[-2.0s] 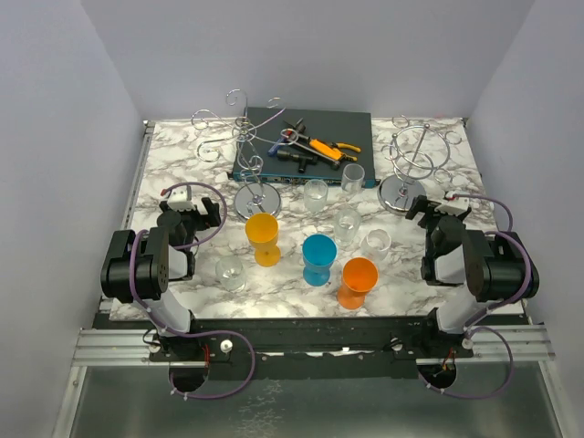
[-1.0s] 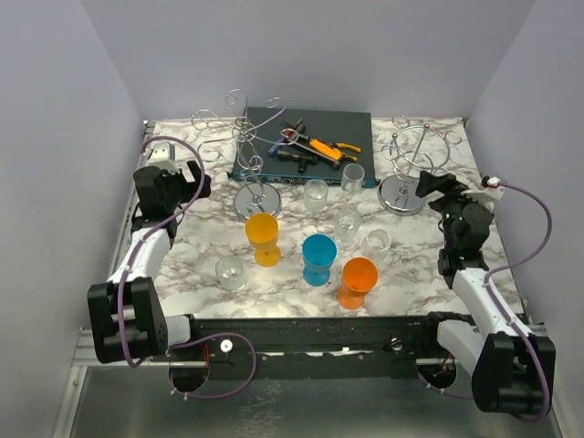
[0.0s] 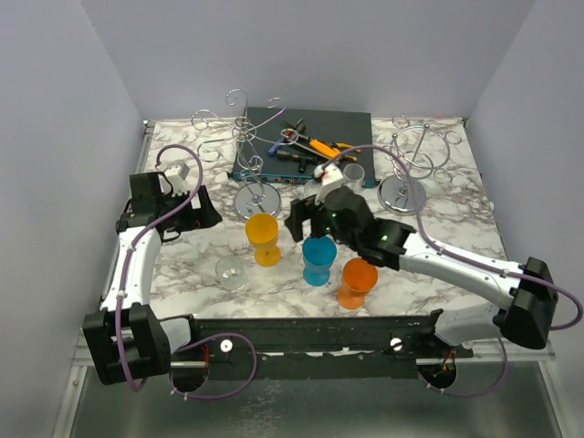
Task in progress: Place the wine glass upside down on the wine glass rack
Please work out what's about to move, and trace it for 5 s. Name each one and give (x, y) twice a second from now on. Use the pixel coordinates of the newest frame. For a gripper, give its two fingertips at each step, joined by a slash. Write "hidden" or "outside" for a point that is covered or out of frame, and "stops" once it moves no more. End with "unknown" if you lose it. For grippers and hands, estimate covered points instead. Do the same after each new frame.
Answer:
clear wine glass: (231, 273) (231, 273) (231, 273) (231, 273) (231, 273) (231, 273) (231, 273) (231, 273) (231, 273) (237, 270) (255, 253)
yellow goblet: (264, 239) (264, 239) (263, 238) (269, 235) (286, 229) (297, 232) (306, 235) stops
robot's left gripper: (194, 221)/(221, 217) (190, 223)/(218, 220) (186, 225)/(215, 223) (186, 225)/(215, 223) (186, 226)/(216, 223) (190, 225)/(219, 223) (190, 224)/(218, 222) (185, 215)/(215, 212) (182, 217)/(212, 215) (181, 218)/(212, 217) (189, 217)/(218, 218)
robot's right gripper: (285, 221)/(314, 209) (237, 256)/(258, 241) (231, 261)/(249, 247) (250, 241)/(263, 232) (273, 234)/(273, 233) (292, 227)/(295, 226) (280, 222)/(302, 207) (240, 240)/(260, 222) (233, 263)/(250, 248) (239, 266)/(244, 262) (258, 252)/(260, 250)

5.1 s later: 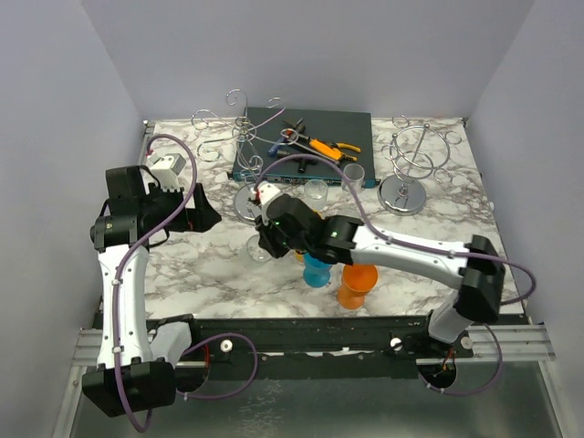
clear wine glass: (259, 250) (253, 225) (244, 218) (236, 215) (231, 225) (226, 232) (224, 229) (223, 222) (231, 201) (236, 182) (232, 172)
robot's left gripper: (192, 214)/(221, 216) (208, 215)/(231, 226) (213, 217)/(230, 227) (221, 215)/(221, 215) (213, 214)/(214, 215) (204, 211)/(204, 213) (206, 210)/(207, 211) (210, 208)/(210, 209) (200, 185)/(215, 222) (171, 158)/(204, 186) (156, 138)/(189, 154)
robot's right gripper: (261, 243)/(263, 241) (264, 205)/(266, 203) (256, 196)/(259, 194) (247, 202)/(250, 201) (242, 234)/(266, 213) (238, 255)/(253, 225) (221, 254)/(235, 224) (218, 247)/(227, 226) (225, 227)/(241, 207) (224, 202)/(241, 184) (217, 191)/(235, 175)

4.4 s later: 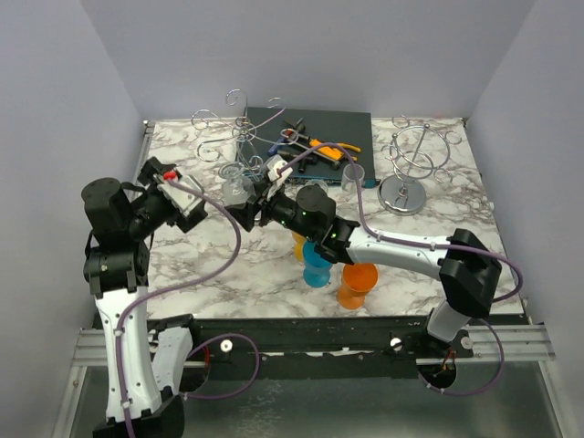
clear wine glass: (236, 185) (233, 175) (230, 164) (234, 164) (237, 164) (243, 168) (249, 172) (237, 165) (236, 166) (237, 168) (252, 179)
robot's left gripper: (177, 166)/(206, 198) (163, 143)/(197, 162) (152, 133)/(184, 147) (177, 129)/(192, 142) (195, 134)/(198, 139) (198, 135)/(203, 143) (198, 143)/(204, 152) (200, 153)/(205, 161) (199, 151)/(206, 163) (181, 147)/(198, 170) (182, 150)/(199, 174)
robot's right gripper: (226, 206)/(242, 188) (217, 192)/(234, 176) (218, 182)/(236, 167) (215, 177)/(233, 163) (225, 182)/(243, 168) (237, 185)/(255, 171) (237, 189)/(256, 175) (223, 182)/(241, 169) (221, 185)/(239, 173) (224, 187)/(242, 176) (239, 196)/(258, 181)

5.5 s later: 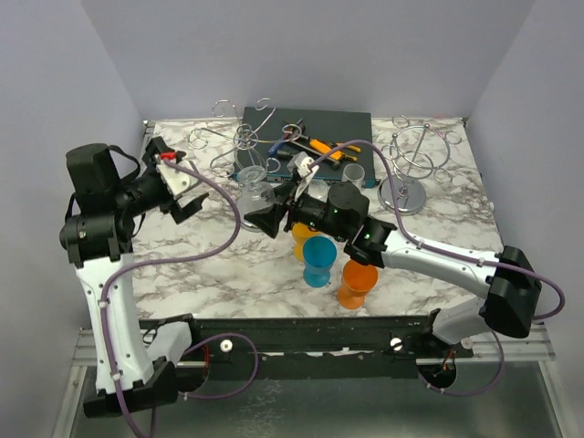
clear wine glass: (256, 191) (233, 210) (224, 221) (219, 220) (222, 220) (221, 217) (222, 214) (239, 203) (249, 191) stops
robot's left gripper: (187, 154)/(209, 192) (206, 189)/(222, 226) (214, 203)/(217, 212) (213, 205)/(213, 205) (213, 202)/(213, 203) (213, 201)/(213, 202) (212, 198)/(212, 199) (202, 167)/(221, 212) (196, 164)/(221, 205) (192, 172)/(219, 211) (192, 180)/(219, 217)
robot's right gripper: (246, 215)/(260, 196) (229, 236)/(241, 216) (217, 246)/(229, 224) (212, 244)/(225, 222) (219, 246)/(234, 219) (217, 241)/(231, 217) (215, 238)/(228, 217) (236, 224)/(252, 208) (243, 212)/(259, 197) (245, 214)/(261, 198) (245, 210)/(260, 194)

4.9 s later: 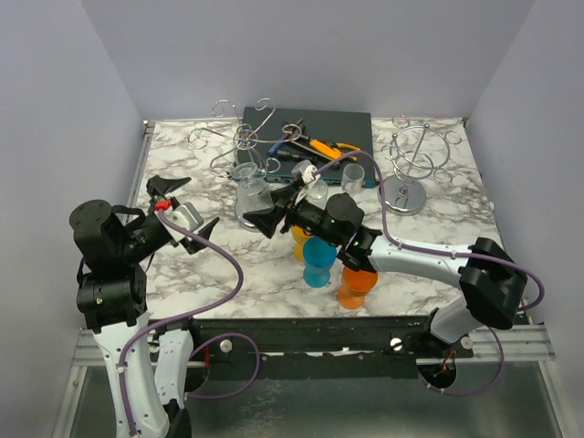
clear wine glass: (252, 189) (245, 178) (241, 175) (232, 173) (226, 174) stops
robot's left gripper: (192, 178)/(219, 215) (190, 182)/(217, 218) (185, 176)/(211, 209) (183, 176)/(209, 209) (182, 176)/(208, 208) (182, 176)/(208, 208) (174, 165)/(200, 194) (176, 140)/(195, 162) (187, 142)/(199, 159) (188, 140)/(198, 154) (192, 140)/(201, 154)
robot's right gripper: (245, 213)/(260, 196) (238, 201)/(254, 185) (232, 197)/(247, 182) (226, 195)/(239, 180) (220, 198)/(232, 180) (219, 201)/(230, 181) (219, 201)/(230, 180) (220, 197)/(232, 178) (220, 193)/(234, 174) (218, 197)/(230, 177) (223, 203)/(234, 181)

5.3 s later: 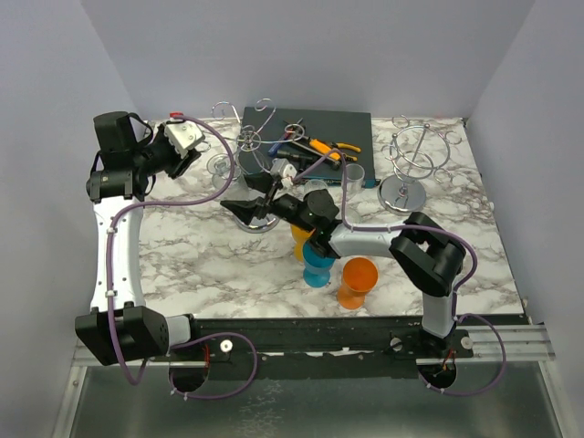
robot's left gripper: (193, 141)/(201, 153) (191, 141)/(198, 150) (191, 140)/(197, 148) (187, 135)/(199, 150) (183, 131)/(200, 151) (177, 128)/(204, 152) (176, 128)/(203, 150) (173, 94)/(206, 120) (239, 113)/(253, 127) (242, 119)/(247, 123) (242, 128)/(244, 130)
robot's right gripper: (221, 202)/(233, 180) (219, 202)/(231, 180) (224, 201)/(236, 181) (224, 205)/(241, 179) (235, 205)/(252, 177) (246, 168)/(266, 149) (266, 114)/(291, 101) (284, 119)/(306, 110) (290, 124)/(301, 120) (291, 125)/(296, 123) (292, 124)/(295, 123)

